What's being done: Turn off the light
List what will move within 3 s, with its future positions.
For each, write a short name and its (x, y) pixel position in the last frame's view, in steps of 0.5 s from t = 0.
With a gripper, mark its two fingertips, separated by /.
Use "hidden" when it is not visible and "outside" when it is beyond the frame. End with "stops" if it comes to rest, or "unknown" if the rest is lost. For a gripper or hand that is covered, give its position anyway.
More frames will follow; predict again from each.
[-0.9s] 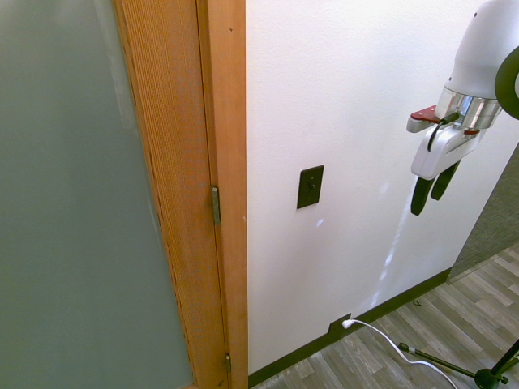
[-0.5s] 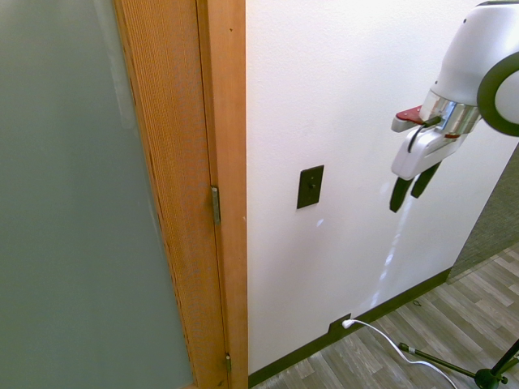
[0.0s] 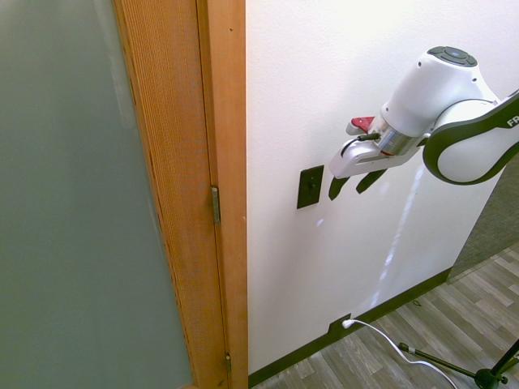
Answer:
robot gripper: (332, 199)/(358, 192) (323, 195)/(344, 189) (313, 191)/(329, 187) (311, 188)/(319, 186) (312, 192)/(316, 190) (312, 198)/(316, 196) (311, 201)/(315, 199)

